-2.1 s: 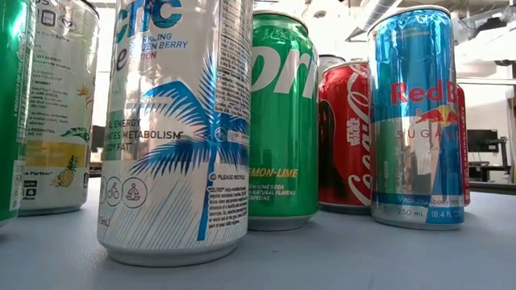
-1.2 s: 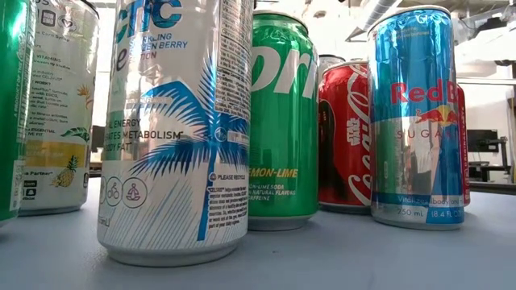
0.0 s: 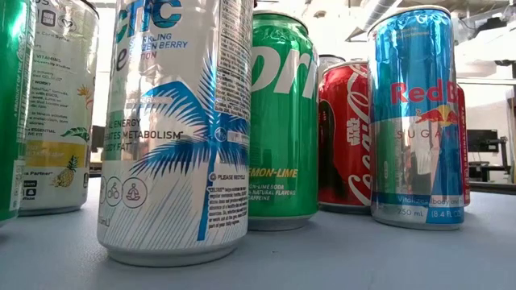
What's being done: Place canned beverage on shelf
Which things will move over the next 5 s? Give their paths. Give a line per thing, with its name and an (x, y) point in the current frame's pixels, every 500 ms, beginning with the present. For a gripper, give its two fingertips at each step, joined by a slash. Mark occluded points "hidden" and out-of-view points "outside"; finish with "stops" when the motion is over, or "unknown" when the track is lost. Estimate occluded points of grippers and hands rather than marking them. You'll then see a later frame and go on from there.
robot's left gripper: (256, 43)/(255, 39) (257, 42)/(257, 38) (260, 40)/(260, 35) (264, 37)/(264, 32) (260, 20)/(261, 15) outside outside outside outside outside outside
robot's right gripper: outside outside outside outside outside (264, 4)/(269, 12) (247, 21)/(253, 28) (244, 38)/(252, 47) (248, 46)/(254, 54) (244, 59)/(248, 66) (256, 52)/(259, 59)

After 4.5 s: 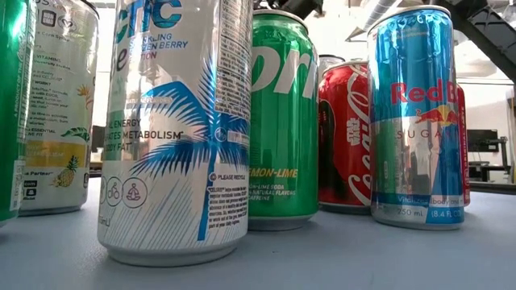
robot's right gripper: (244, 59)/(248, 66) (256, 52)/(259, 59) (262, 49)/(262, 55) (266, 54)/(264, 60) (261, 66)/(260, 70) (261, 69)/(260, 73) (260, 68)/(259, 74) (255, 67)/(255, 71) (259, 46)/(259, 52) (294, 44)/(295, 47) (281, 73)/(281, 73)

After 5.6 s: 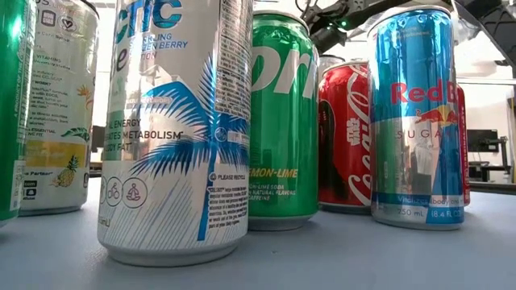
robot's right gripper: (272, 76)/(272, 76) (296, 61)/(296, 61) (289, 65)/(290, 71) (267, 72)/(271, 76) (260, 65)/(264, 72) (256, 65)/(259, 70) (259, 63)/(260, 68) (265, 50)/(263, 56) (264, 48)/(262, 54) (262, 59)/(260, 64) (261, 63)/(260, 68)

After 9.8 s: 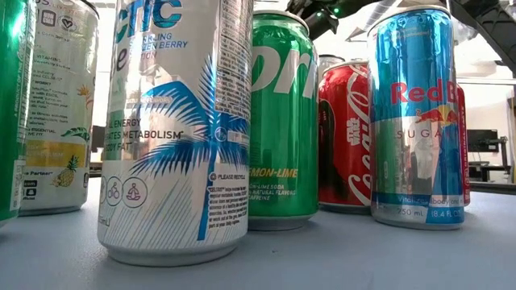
robot's right gripper: (257, 61)/(262, 66) (259, 61)/(262, 64) (260, 59)/(263, 63) (259, 53)/(261, 59) (259, 54)/(260, 59) (257, 54)/(258, 59) (256, 54)/(257, 59) (256, 55)/(257, 59) (257, 56)/(258, 61) (257, 54)/(259, 61) (266, 25)/(268, 33)

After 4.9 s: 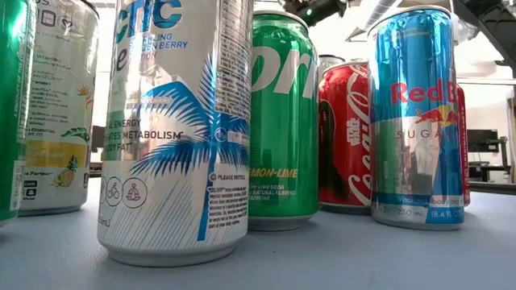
robot's left gripper: outside (258, 2)/outside (263, 21)/(268, 17) (266, 36)/(270, 33) (266, 49)/(268, 46) (265, 57)/(266, 55) (263, 59)/(266, 57) (265, 57)/(271, 54) stops
robot's right gripper: (262, 34)/(265, 41) outside outside/(308, 9) outside/(307, 11) (309, 3)/(310, 17) (309, 3)/(310, 17) (309, 3)/(310, 16) (309, 3)/(309, 16) (310, 6)/(311, 18) (307, 38)/(311, 49) (308, 36)/(312, 46)

